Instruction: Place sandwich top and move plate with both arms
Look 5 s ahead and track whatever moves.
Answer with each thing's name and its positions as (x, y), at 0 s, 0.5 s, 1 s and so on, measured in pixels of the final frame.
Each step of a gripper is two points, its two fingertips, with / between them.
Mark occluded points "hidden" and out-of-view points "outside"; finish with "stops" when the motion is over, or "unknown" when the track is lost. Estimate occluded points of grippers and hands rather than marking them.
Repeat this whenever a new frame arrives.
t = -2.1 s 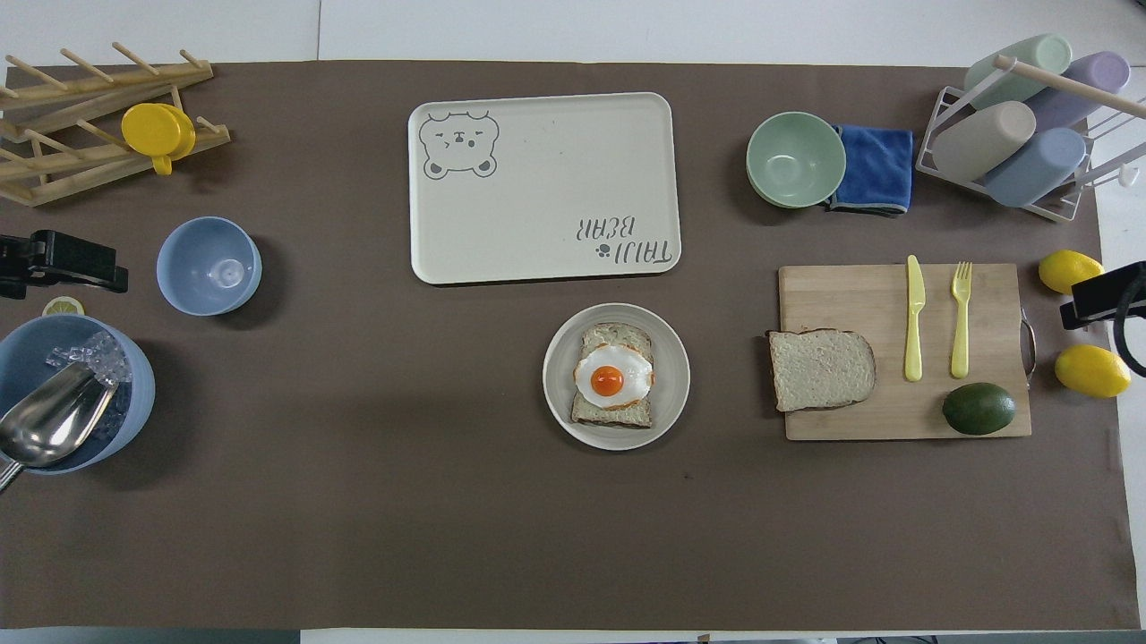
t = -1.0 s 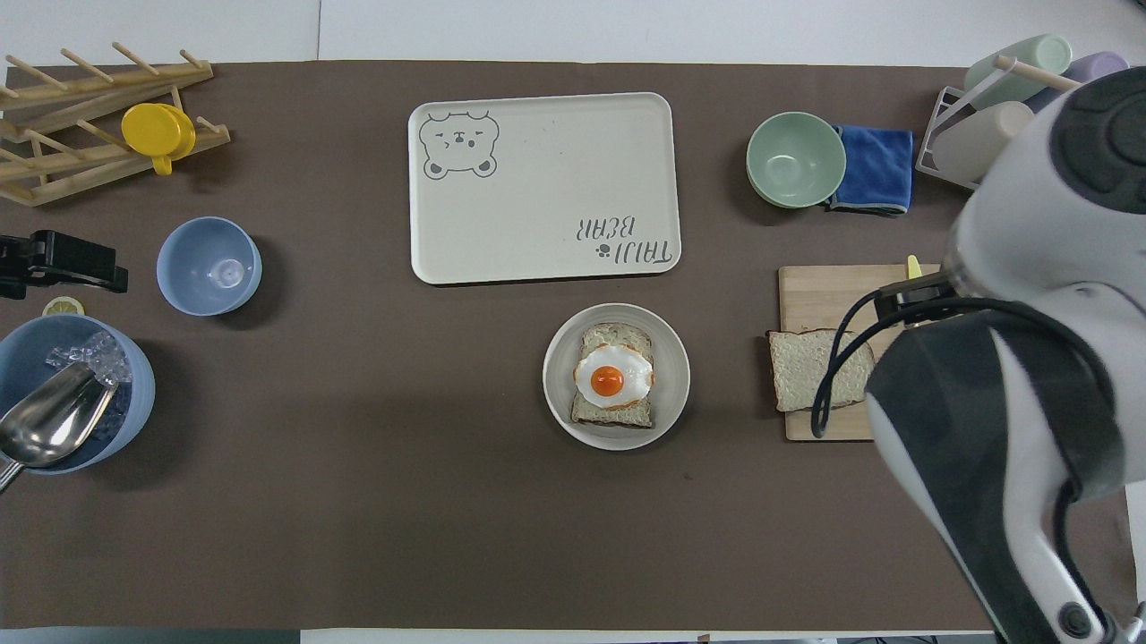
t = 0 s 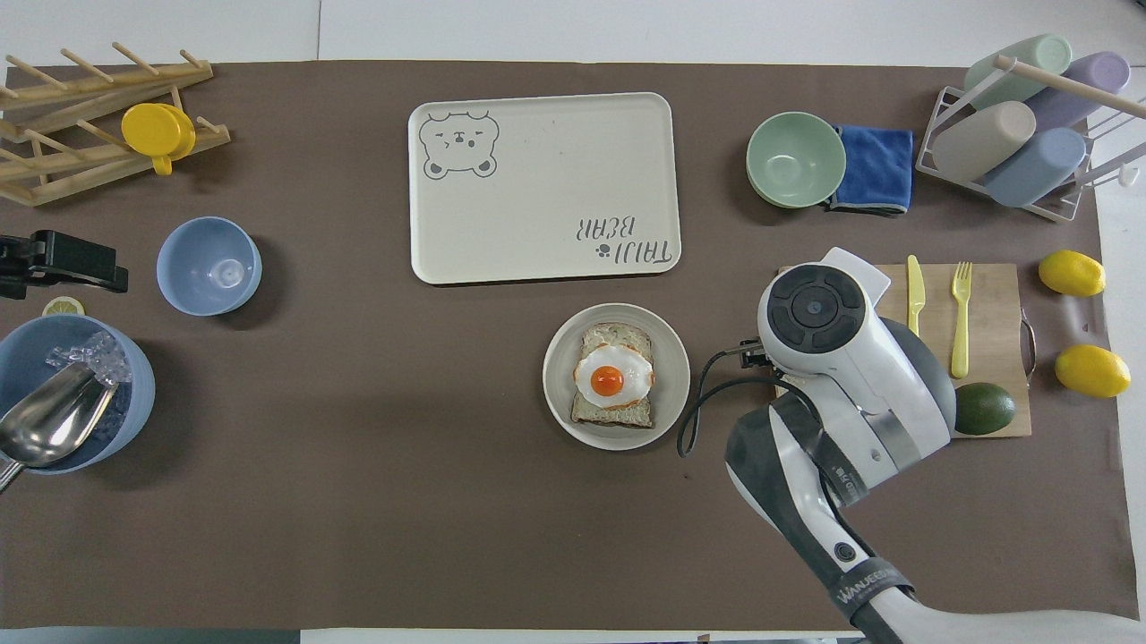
robot's right gripper: (842, 345)/(772, 355) (836, 359)/(768, 367) (833, 369)/(766, 378) (833, 376)/(767, 385) (832, 378)/(766, 388) (813, 380)/(782, 385) (806, 380)/(794, 382) (764, 354)/(753, 356) (663, 394)/(652, 395) (640, 392)/(630, 393) (636, 386)/(626, 387)

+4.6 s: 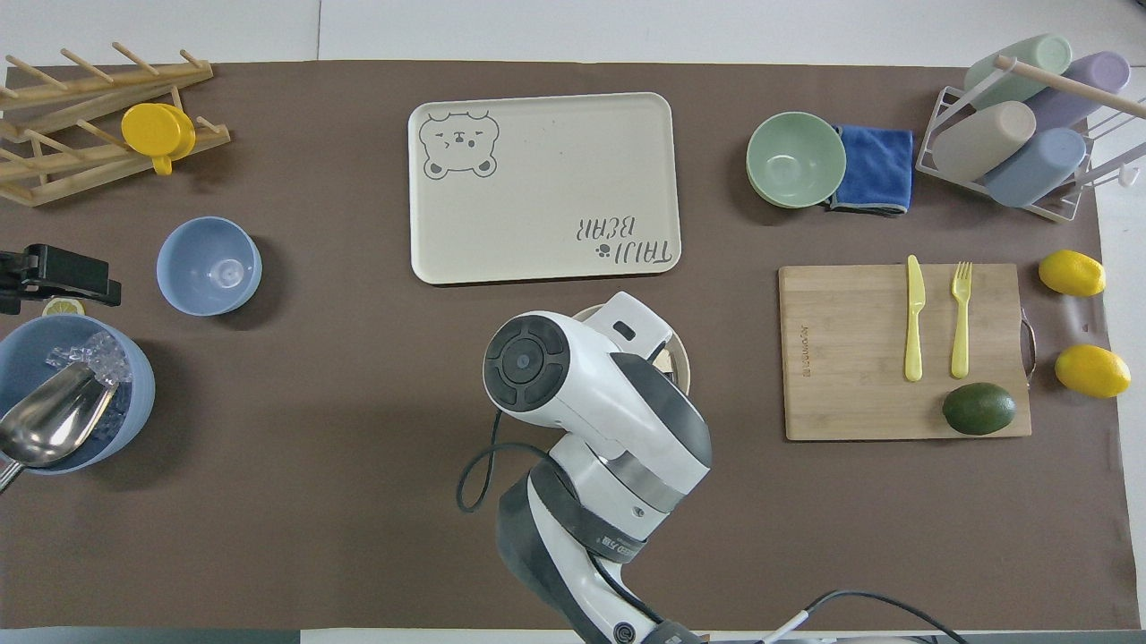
robot's left gripper: (107, 292)/(13, 301) (112, 293)/(19, 302) (112, 294)/(18, 303) (113, 295)/(20, 305) (113, 295)/(20, 305) (114, 296)/(22, 305) (154, 288)/(66, 302) (365, 283)/(296, 304) (518, 329)/(456, 342) (553, 359)/(494, 367) (556, 363)/(509, 369)
robot's right gripper: (639, 391)/(630, 392) (635, 384)/(625, 385) (629, 384)/(619, 384) (616, 380)/(606, 380) (604, 382)/(583, 383) (604, 374)/(552, 377) (713, 313)/(632, 315) (918, 280)/(820, 276) (1054, 294)/(950, 292) (1103, 310)/(999, 302) (1132, 329)/(1027, 325)

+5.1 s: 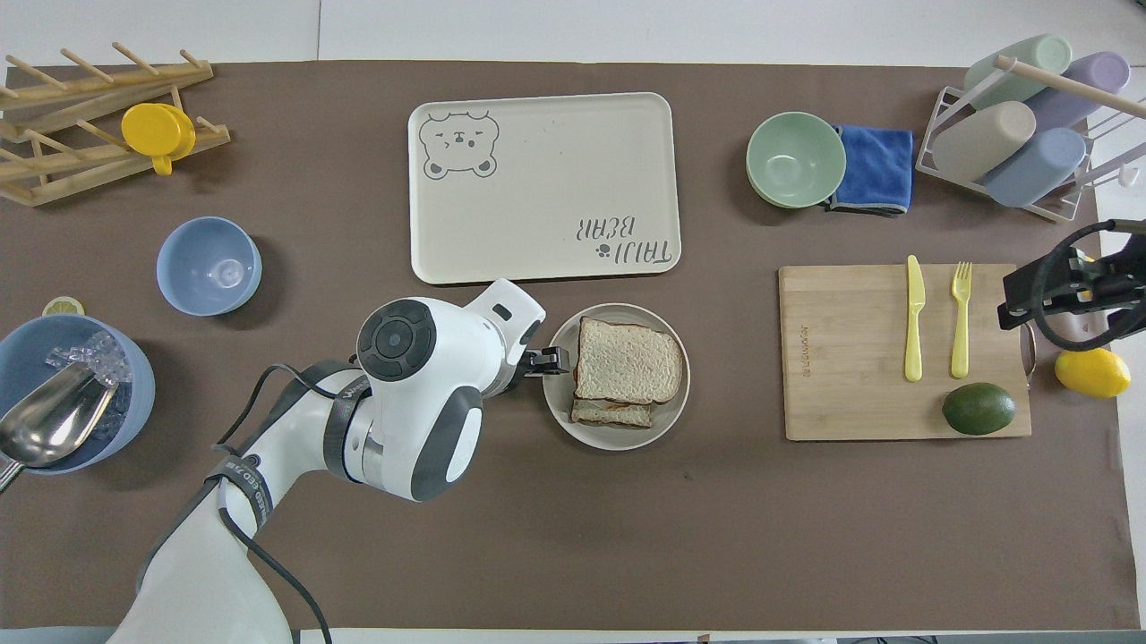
plain bread slice: (628, 363) (628, 363) (628, 363) (623, 350) (577, 284) (539, 210) (555, 154) (569, 163) stops
round white plate: (616, 376) (616, 376) (616, 376) (612, 368) (568, 308) (533, 238) (550, 179) (562, 186) stops
bread slice with fried egg: (612, 376) (612, 376) (612, 376) (609, 367) (567, 310) (533, 241) (552, 182) (564, 188) stops
robot's left gripper: (556, 364)/(513, 370) (561, 370)/(531, 374) (551, 370)/(542, 372) (548, 369)/(545, 370) (496, 320)/(493, 321) (452, 227)/(450, 228) (483, 196)/(481, 197) (500, 206)/(498, 207) (499, 189)/(464, 210) (359, 155)/(302, 192) (238, 179)/(162, 213)
robot's right gripper: outside/(1042, 331) (1140, 342)/(1036, 341) (1141, 324)/(1038, 322) outside/(1045, 316) outside/(1063, 310) outside/(1057, 309) stops

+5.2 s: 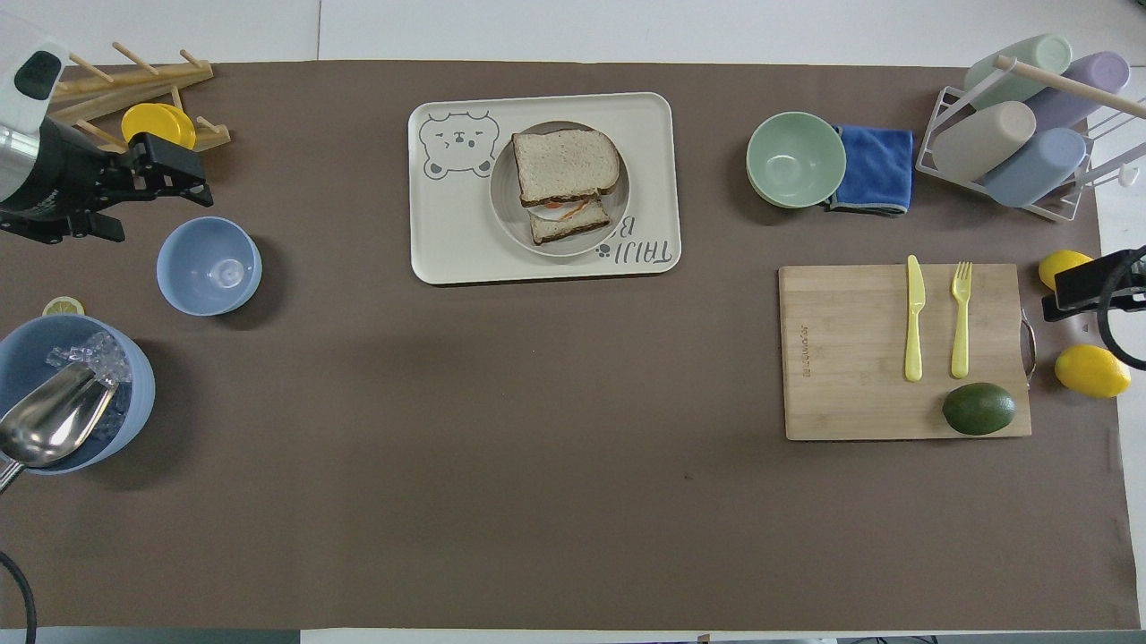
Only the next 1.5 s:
robot's left gripper: (198, 194)/(116, 228) (75, 286)/outside (140, 315)/(43, 318) (116, 302)/(17, 307)

